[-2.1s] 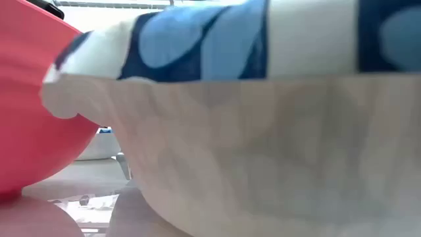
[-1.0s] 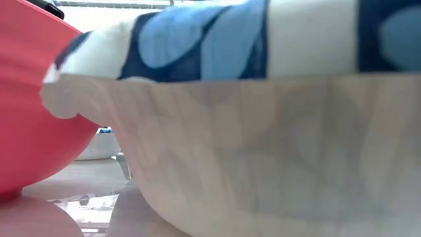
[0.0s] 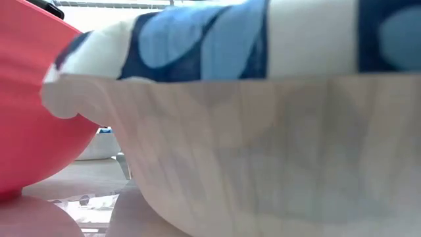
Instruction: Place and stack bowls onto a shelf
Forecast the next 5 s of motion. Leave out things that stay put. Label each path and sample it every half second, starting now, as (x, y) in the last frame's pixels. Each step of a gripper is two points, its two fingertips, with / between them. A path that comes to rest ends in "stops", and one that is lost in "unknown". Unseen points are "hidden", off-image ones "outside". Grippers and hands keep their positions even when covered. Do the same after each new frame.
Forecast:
black robot gripper: (82, 69)/(69, 76) (93, 60)/(78, 73) (103, 51)/(87, 70) (105, 51)/(89, 71) (105, 51)/(89, 71) (104, 37)/(94, 65) (103, 14)/(102, 56) (95, 5)/(92, 49) (91, 24)/(89, 46) (90, 30)/(88, 43) (91, 9)/(86, 53)

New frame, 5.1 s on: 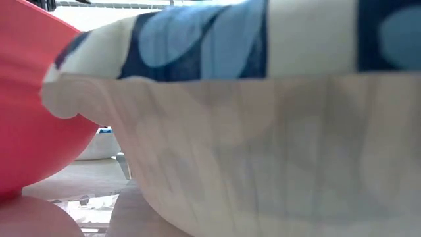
black robot gripper: (91, 3)/(86, 56) (91, 7)/(84, 59) (91, 11)/(82, 63) (91, 15)/(81, 66) (91, 19)/(79, 69) (91, 19)/(79, 69) (90, 18)/(79, 68) (90, 22)/(77, 71) (90, 26)/(74, 74) (90, 30)/(73, 77) (89, 33)/(71, 78)

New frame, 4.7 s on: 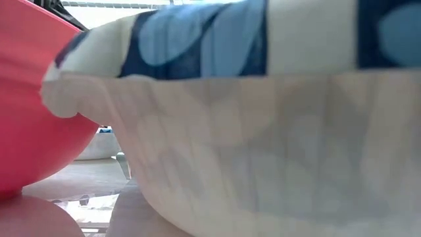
large white bowl with blue patterned rim: (270, 117) (262, 117) stops
black robot gripper: (90, 32)/(72, 78) (89, 33)/(70, 79) (88, 34)/(69, 79) (88, 34)/(69, 79) (88, 35)/(69, 79) (87, 36)/(68, 80) (86, 37)/(67, 81) (86, 38)/(66, 81) (86, 39)/(66, 82) (85, 41)/(65, 83) (84, 46)/(62, 86)

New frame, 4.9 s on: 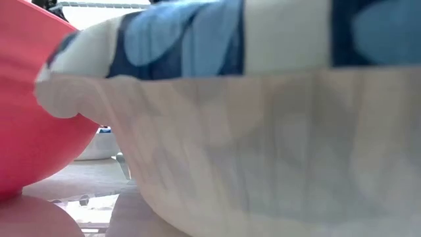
white bowl with blue pattern: (93, 142) (109, 133) (100, 137) (97, 140) (96, 141) (99, 140) (102, 139) (100, 140) hidden hidden hidden
black robot gripper: (84, 45)/(63, 86) (81, 52)/(60, 88) stops

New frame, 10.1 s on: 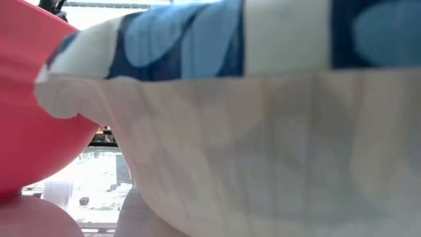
black robot gripper: (80, 55)/(59, 90) (80, 56)/(59, 90) (79, 57)/(58, 90) (79, 57)/(58, 91) (79, 57)/(58, 91) (79, 57)/(58, 91) (79, 57)/(58, 91) (79, 57)/(58, 91) (78, 58)/(57, 91) (78, 58)/(57, 91) (73, 63)/(52, 92)

